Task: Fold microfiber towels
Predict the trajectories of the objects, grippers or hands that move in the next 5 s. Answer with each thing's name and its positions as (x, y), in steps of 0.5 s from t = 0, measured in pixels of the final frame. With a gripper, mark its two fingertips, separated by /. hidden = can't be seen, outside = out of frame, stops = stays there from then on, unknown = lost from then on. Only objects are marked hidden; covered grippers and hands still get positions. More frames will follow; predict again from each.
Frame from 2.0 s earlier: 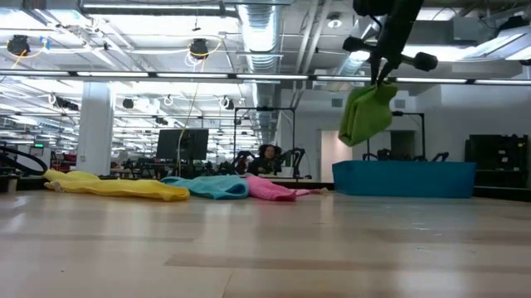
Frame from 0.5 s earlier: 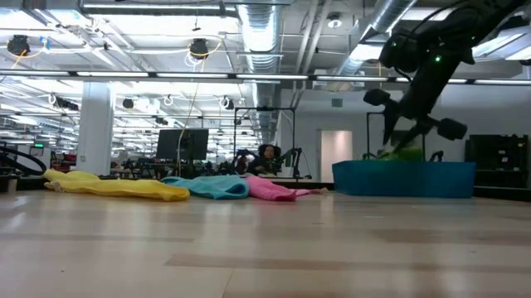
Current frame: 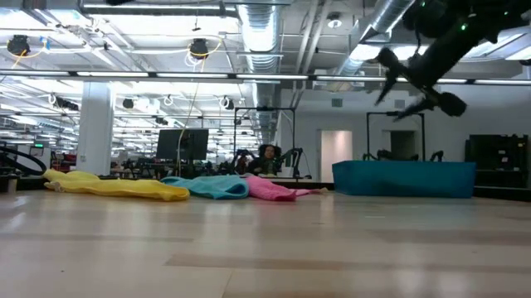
yellow microfiber towel: (114, 187) (114, 187) (114, 187) (115, 187) (117, 187) (146, 167) (183, 131) (103, 134) (53, 169) (51, 188) (51, 189)
robot's left gripper: outside (152, 100)/(159, 87) (167, 141)/(167, 134) (163, 184)/(159, 187) (160, 205)/(159, 207) (213, 128)/(213, 128) outside outside outside outside outside
robot's right gripper: (374, 106)/(394, 121) (338, 77)/(353, 97) (326, 83)/(342, 102) (323, 78)/(338, 99) (322, 76)/(338, 97) (330, 67)/(344, 92) (338, 9)/(345, 48) (284, 21)/(290, 58) (161, 84)/(174, 97) (139, 165)/(146, 156) (116, 153)/(128, 146)

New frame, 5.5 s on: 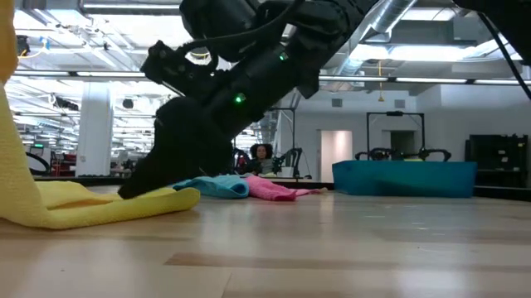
yellow microfiber towel: (51, 190) (51, 190) (57, 182) (109, 148) (167, 115) (228, 95) (219, 106) (199, 124) (182, 149) (165, 174) (170, 188)
robot's left gripper: outside outside outside outside (144, 28)/(144, 28) (146, 22)/(146, 22) (92, 25)/(92, 25) outside (27, 97)/(27, 97) (57, 131)/(57, 131) (70, 129)/(68, 130)
robot's right gripper: (124, 192)/(135, 180) (126, 189)/(131, 184) (150, 158)/(150, 158) (228, 75)/(228, 75) (289, 44)/(289, 44) (337, 18)/(337, 18) (381, 36)/(381, 36) (403, 70)/(403, 70) (347, 121)/(347, 121) (332, 152)/(332, 152) (329, 166)/(330, 166)

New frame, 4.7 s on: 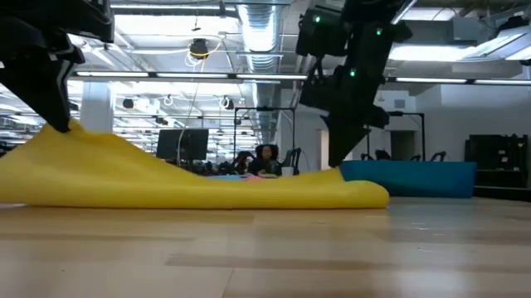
yellow microfiber towel: (159, 182) (175, 191) (181, 195) (181, 195) (181, 195) (179, 194) (174, 192) (165, 188) (154, 184) (146, 187) (146, 188)
robot's left gripper: (67, 130)/(67, 130) (69, 128)/(66, 131) (108, 73)/(113, 67) (103, 111)/(104, 107) (72, 161)/(72, 160) (54, 197)/(54, 196) (37, 203)/(37, 202) (40, 201)/(40, 200) (45, 198)/(45, 197) (51, 193)/(51, 192) (100, 160)/(101, 158)
robot's right gripper: (333, 165)/(333, 165) (329, 166)/(331, 166) (322, 118)/(328, 120) (346, 130)/(353, 137) (362, 200)/(371, 202) (366, 206)/(367, 206) (325, 153)/(326, 154) (263, 132)/(264, 133) (195, 131)/(196, 132) (167, 136)/(175, 142) (224, 99)/(236, 108)

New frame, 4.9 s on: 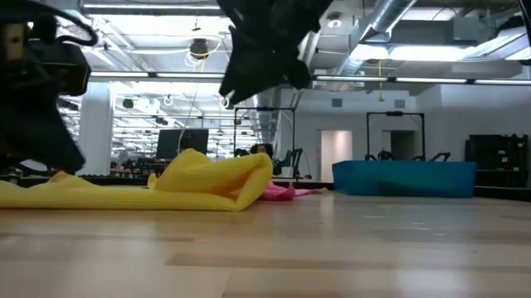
robot's left gripper: (83, 166)/(84, 164) (140, 169)/(140, 169) (159, 175)/(159, 175) (158, 178)/(158, 178) (148, 163)/(157, 154) (147, 192)/(164, 177) (154, 188)/(158, 185) (184, 167)/(184, 167) (186, 167)/(186, 167) (185, 173)/(185, 173) (176, 179)/(176, 178)
robot's right gripper: (224, 95)/(235, 103) (217, 120)/(231, 129) (217, 120)/(231, 129) (217, 120)/(231, 129) (217, 119)/(230, 128) (220, 121)/(233, 130) (221, 123)/(234, 130) (222, 123)/(234, 130) (222, 123)/(234, 131) (192, 100)/(200, 106) (200, 128)/(206, 130)

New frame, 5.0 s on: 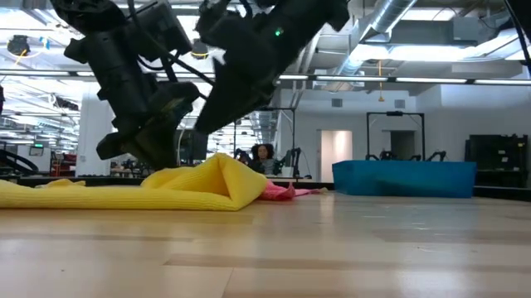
yellow microfiber towel: (143, 190) (144, 188) (143, 190) (143, 190) (143, 190) (143, 190) (143, 190) (143, 190) (144, 185) (137, 186) (132, 189)
robot's left gripper: (176, 179)/(176, 178) (184, 151)/(184, 151) (176, 144)/(185, 133) (160, 149)/(172, 136) (159, 179)/(175, 167) (175, 172)/(180, 168) (172, 176)/(180, 170) (172, 192)/(182, 184) (188, 155)/(188, 155) (157, 155)/(157, 155) (139, 177)/(139, 177)
robot's right gripper: (200, 128)/(206, 130) (221, 120)/(226, 121) (232, 126)/(238, 129) (245, 130)/(251, 132) (253, 132)/(259, 134) (261, 136)/(266, 137) (262, 136)/(266, 138) (263, 137)/(268, 138) (267, 139)/(271, 140) (265, 138)/(269, 139) (210, 110)/(219, 115)

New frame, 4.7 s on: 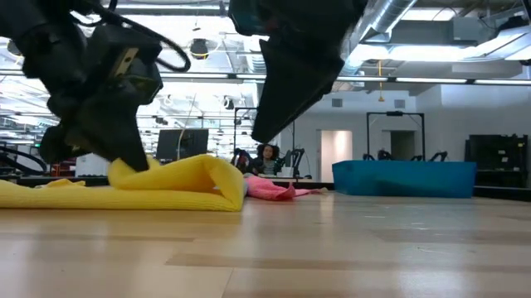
robot's left gripper: (145, 174)/(145, 174) (138, 178)/(138, 178) (139, 178)/(139, 177) (140, 177)/(140, 177) (131, 180)/(131, 180) (125, 187)/(134, 176) (98, 191)/(109, 177) (157, 102)/(169, 85) (152, 186)/(153, 185) (151, 193)/(152, 193) (158, 146)/(159, 145)
robot's right gripper: (257, 137)/(263, 138) (211, 143)/(220, 142) (220, 168)/(227, 165) (249, 194)/(250, 193) (246, 174)/(248, 172) (214, 164)/(219, 163) (234, 195)/(238, 193) (231, 193)/(235, 191) (234, 194)/(237, 193) (177, 119)/(182, 122) (147, 130)/(154, 134)

